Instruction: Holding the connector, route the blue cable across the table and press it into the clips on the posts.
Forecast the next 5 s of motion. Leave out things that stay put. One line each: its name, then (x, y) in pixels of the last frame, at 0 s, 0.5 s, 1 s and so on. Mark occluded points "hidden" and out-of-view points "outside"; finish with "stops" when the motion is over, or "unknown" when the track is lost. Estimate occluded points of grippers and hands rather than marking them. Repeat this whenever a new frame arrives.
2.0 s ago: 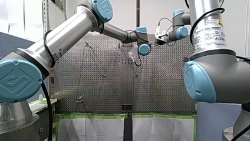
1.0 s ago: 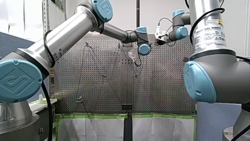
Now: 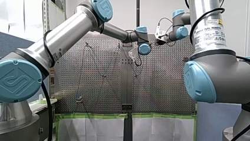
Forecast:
robot's left gripper: (143, 47) (143, 47) (145, 46) (145, 43) (145, 43) (138, 48) (147, 53) (146, 51) (148, 42) (145, 33) (132, 29)

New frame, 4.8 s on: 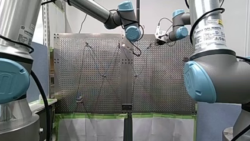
robot's left gripper: (136, 31) (130, 25) (131, 38) (131, 53) (119, 59) (113, 68) stops

